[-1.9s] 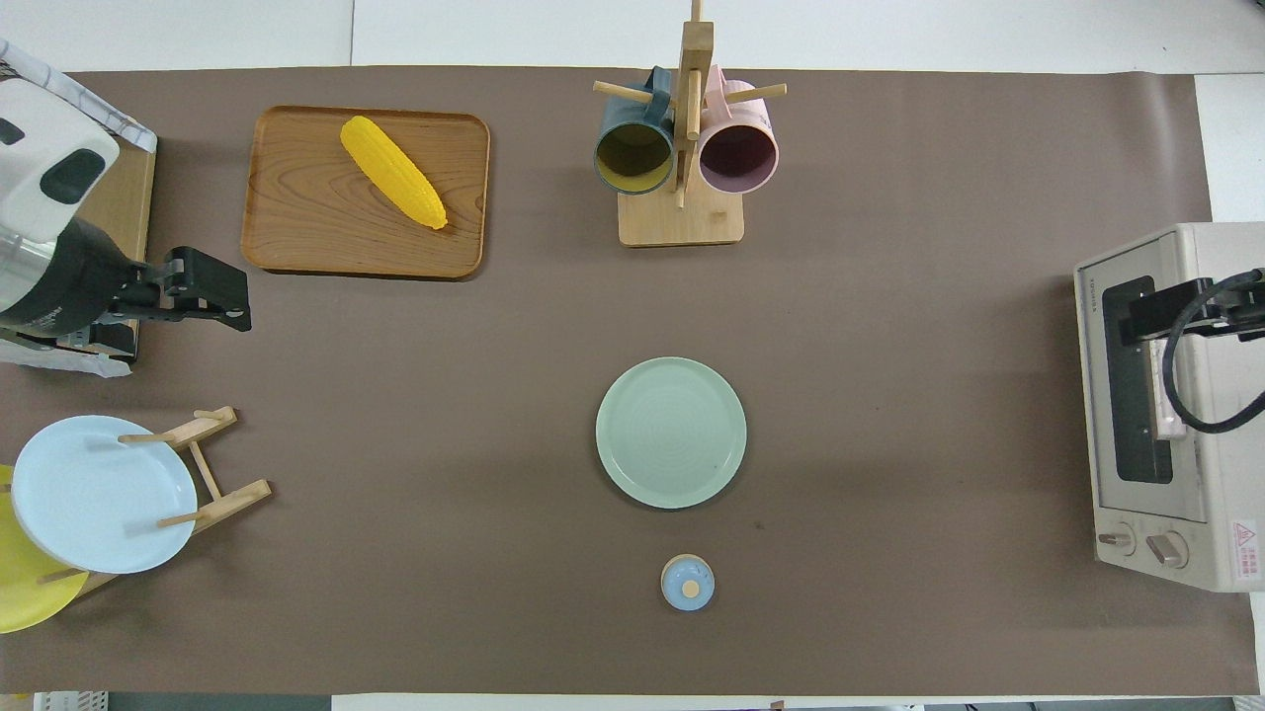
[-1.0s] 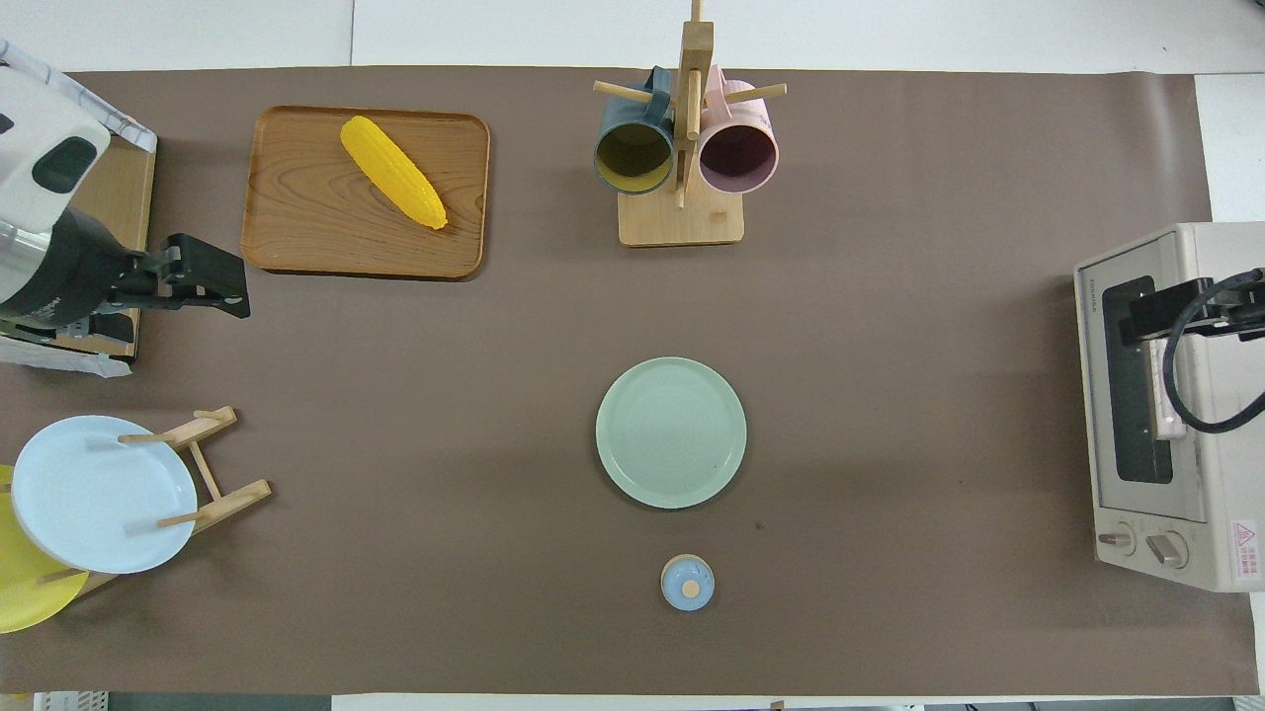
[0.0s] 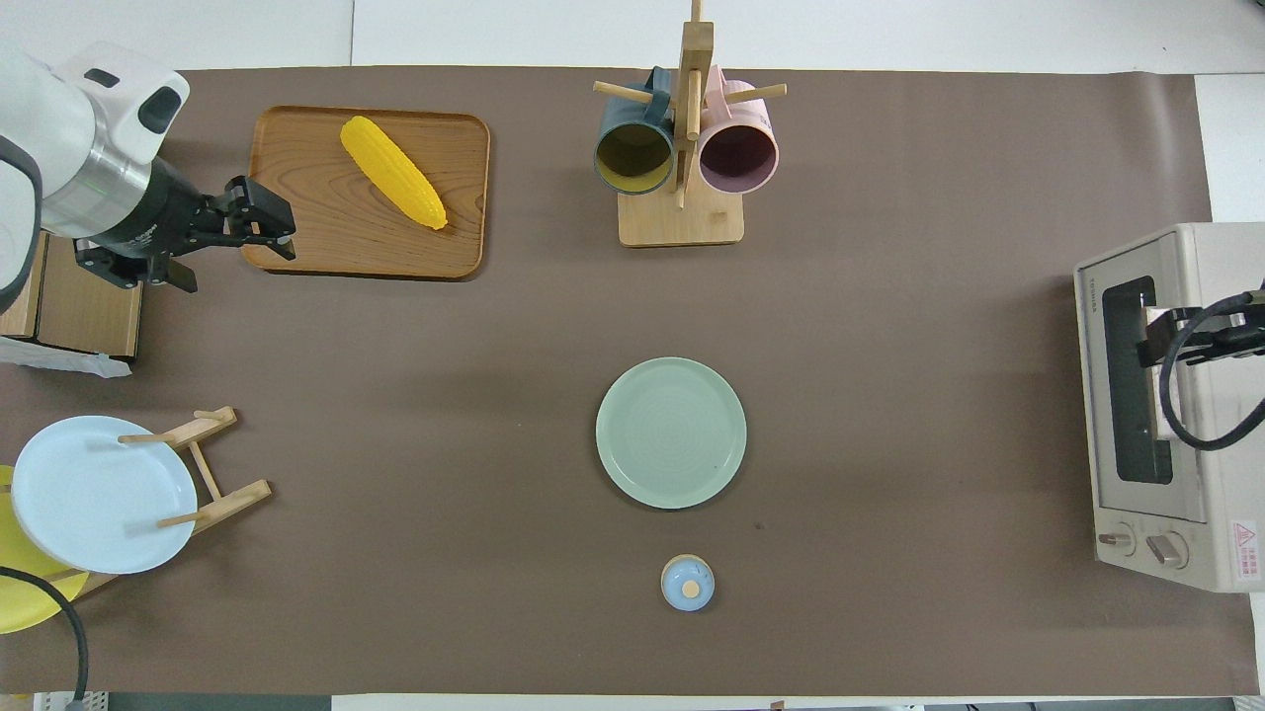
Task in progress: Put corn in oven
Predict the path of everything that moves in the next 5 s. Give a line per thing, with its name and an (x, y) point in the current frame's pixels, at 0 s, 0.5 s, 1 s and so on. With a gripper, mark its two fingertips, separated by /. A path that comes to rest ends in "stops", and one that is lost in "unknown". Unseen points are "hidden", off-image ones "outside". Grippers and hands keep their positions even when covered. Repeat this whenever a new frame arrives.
toaster oven door: (1141, 379) (1141, 379) (1141, 379) (1141, 379) (1141, 379) (1141, 379) (1141, 379) (1141, 379) (1139, 379) (1114, 379) (1075, 381)
robot's left gripper: (277, 245)/(186, 277) (301, 186)/(227, 234) (321, 150)/(271, 209) (349, 127)/(313, 191) (372, 135)/(336, 198) (386, 139)/(355, 201) (391, 138)/(362, 200) (406, 150)/(377, 208) (404, 156)/(377, 209) (398, 166)/(381, 199) (392, 149)/(372, 184)
robot's right gripper: (1194, 350)/(1148, 353) (1176, 356)/(1175, 356) (1169, 364)/(1168, 364) (1176, 371)/(1175, 371) (1138, 372)/(1137, 372) (1165, 377)/(1165, 377) (1173, 382)/(1172, 382) (1173, 382)/(1172, 382) (1173, 382)/(1172, 382) (1137, 381)/(1136, 381) (1029, 380)/(1028, 380)

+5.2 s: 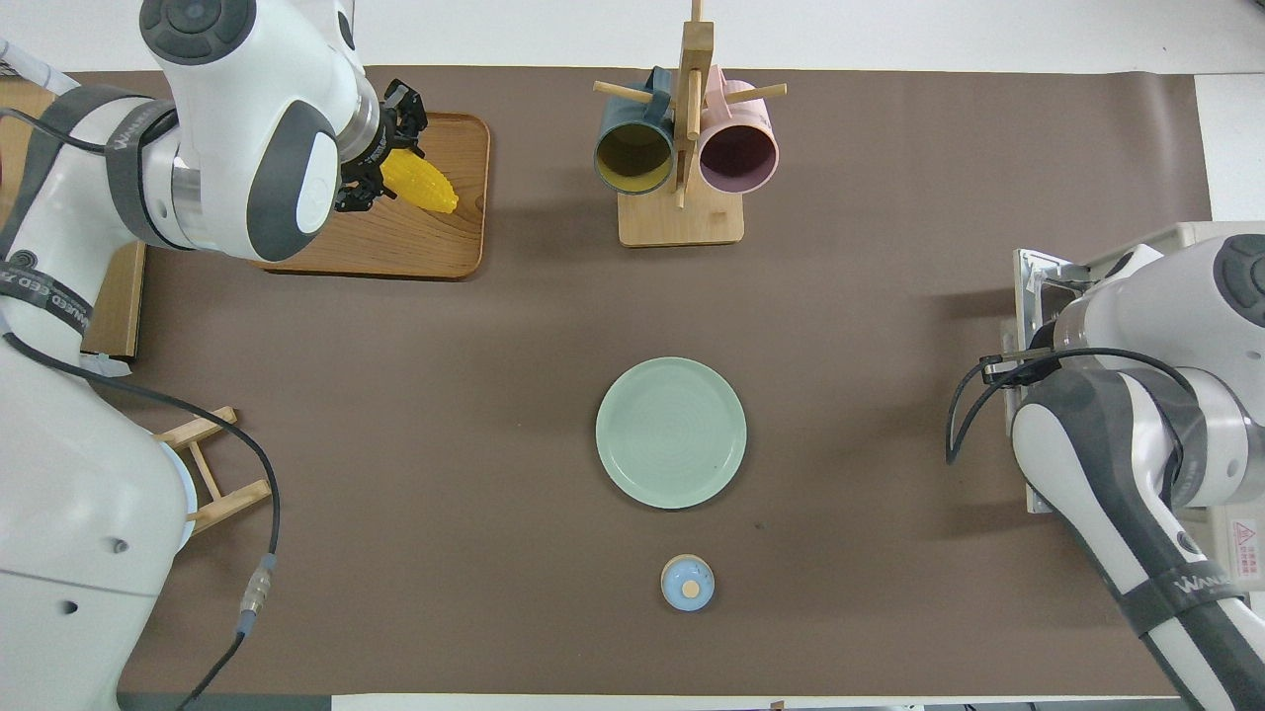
yellow corn cob: (397, 168) (533, 297) (612, 384) (646, 427) (655, 433) stops
toaster oven door: (1059, 381) (1045, 383) (1032, 386) stops
robot's left gripper: (411, 148)/(386, 184) (560, 281)/(523, 309) (653, 396)/(612, 412) (667, 440)/(625, 443) (675, 443)/(634, 442) (679, 437)/(639, 436) (689, 437)/(633, 437) (676, 413)/(600, 419) (499, 293)/(416, 324) (332, 277)/(244, 311) (281, 323)/(184, 354)
robot's right gripper: (1008, 376)/(1007, 376) (982, 377)/(981, 377) (954, 381)/(953, 381) (951, 383)/(950, 383) (936, 388)/(935, 388) (937, 368)/(925, 370) (963, 362)/(907, 371) (952, 361)/(882, 370) (844, 365)/(767, 372) (644, 378)/(569, 385) (621, 415)/(553, 426)

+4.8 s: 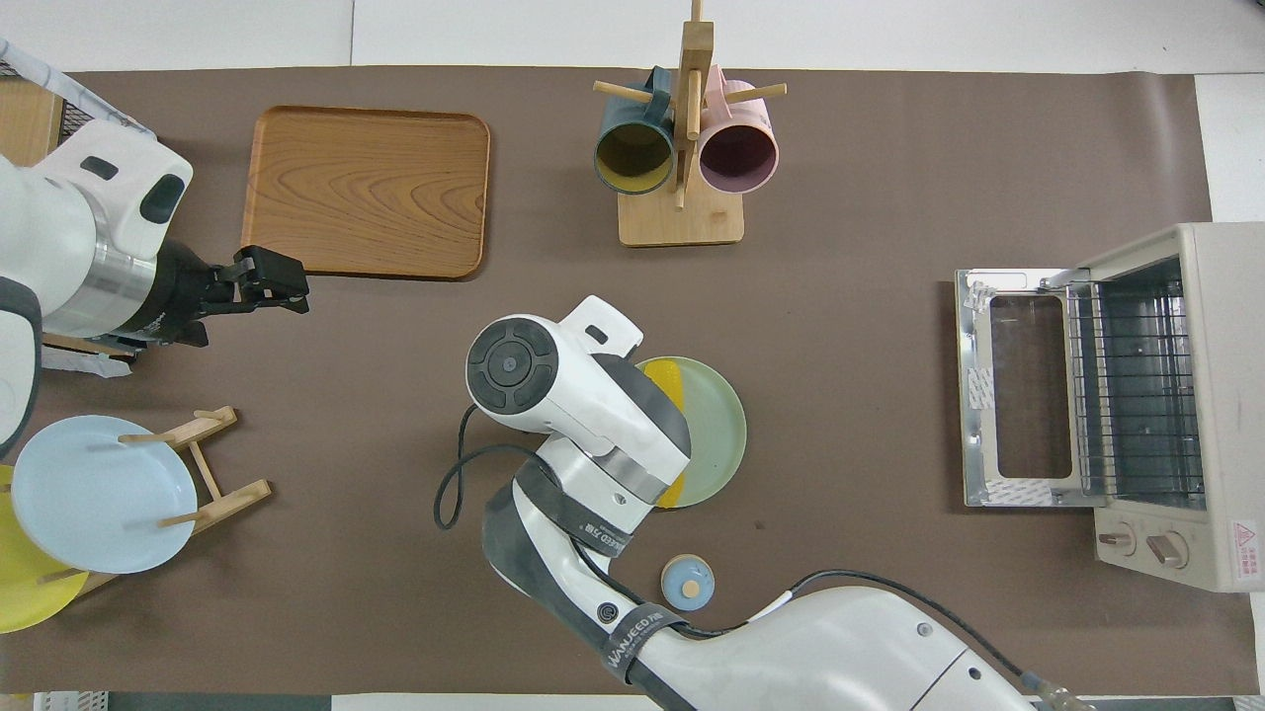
yellow corn cob: (664, 433) (665, 432) (674, 429) (706, 418) (845, 377) (1002, 389) hidden hidden hidden hidden hidden
pale green plate: (670, 431) (671, 430) (681, 428) (715, 418) (862, 377) (1014, 389) hidden hidden hidden hidden hidden
robot's left gripper: (290, 298)/(197, 331) (267, 358)/(164, 380) (241, 335)/(133, 355) (268, 321)/(167, 340) (270, 323)/(169, 340) (277, 325)/(176, 341) (277, 324)/(176, 341) (269, 328)/(166, 344) (270, 340)/(164, 354) stops
robot's right gripper: (629, 396)/(559, 404) (631, 429)/(567, 439) (612, 437)/(598, 439) (647, 425)/(645, 425) (788, 370)/(786, 370) (945, 390)/(942, 390) (1018, 379)/(1016, 379) (1045, 382)/(1042, 382) (1074, 385)/(1072, 386) (1075, 396)/(1068, 398) (1071, 392)/(1066, 394)

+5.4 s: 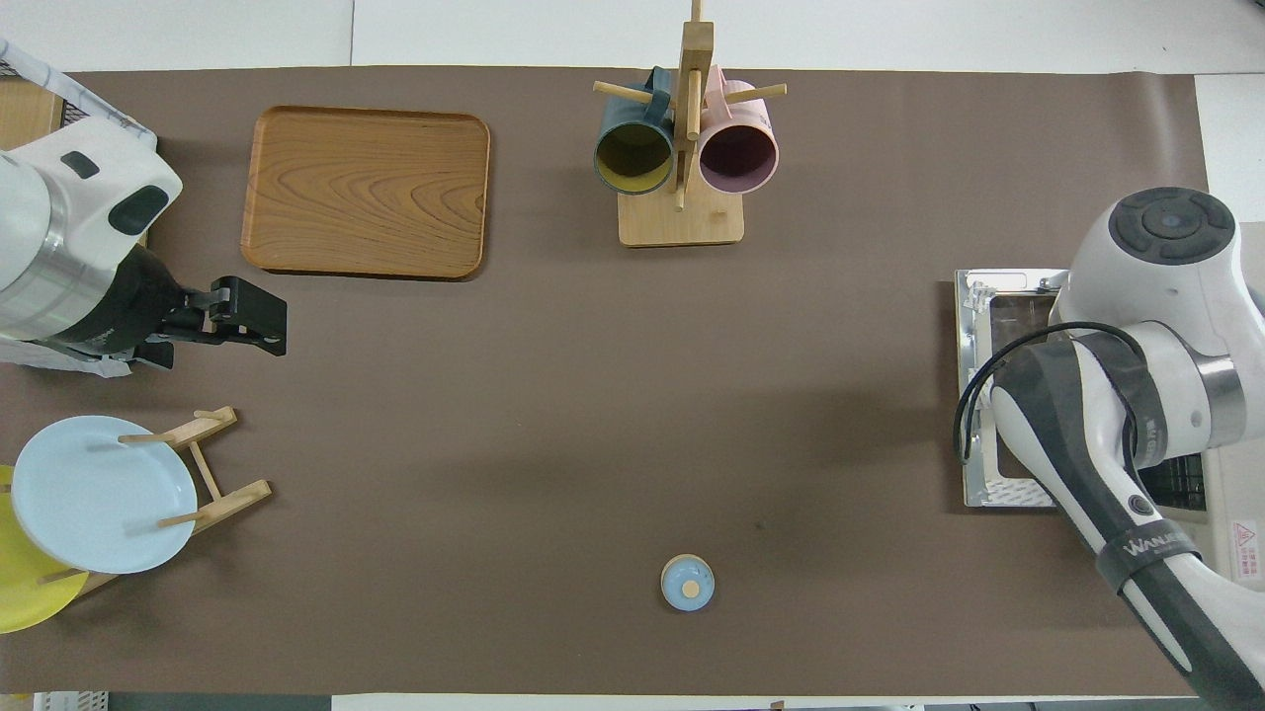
toaster oven door: (1026, 387) (1026, 387) (1026, 387) (1026, 387) (1026, 387) (1028, 387) hidden (1138, 379) stops
robot's right gripper: (1079, 386)/(1052, 393) (998, 360)/(993, 362) (925, 381)/(924, 381) (931, 395)/(931, 396) (950, 396)/(950, 397) (953, 396)/(953, 396) (1012, 380)/(1011, 380) (1150, 369)/(1150, 369) (1172, 379)/(1171, 379) (1216, 364)/(1186, 371) (1231, 370)/(1123, 378)

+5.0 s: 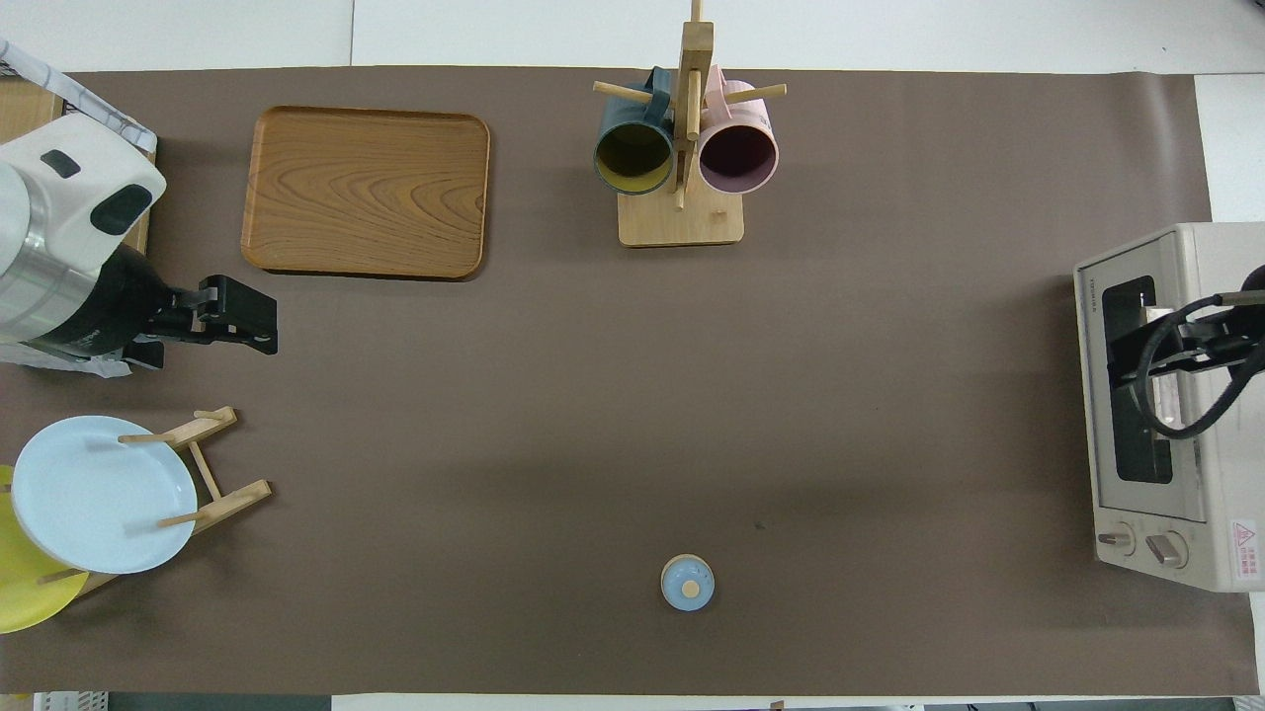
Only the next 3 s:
robot's right gripper: (1235, 362)/(1124, 371) (1258, 321)/(1143, 328) (1236, 311)/(1120, 318) (1257, 312)/(1140, 316) (1263, 316)/(1146, 320) outside/(1165, 325) outside/(1164, 322)

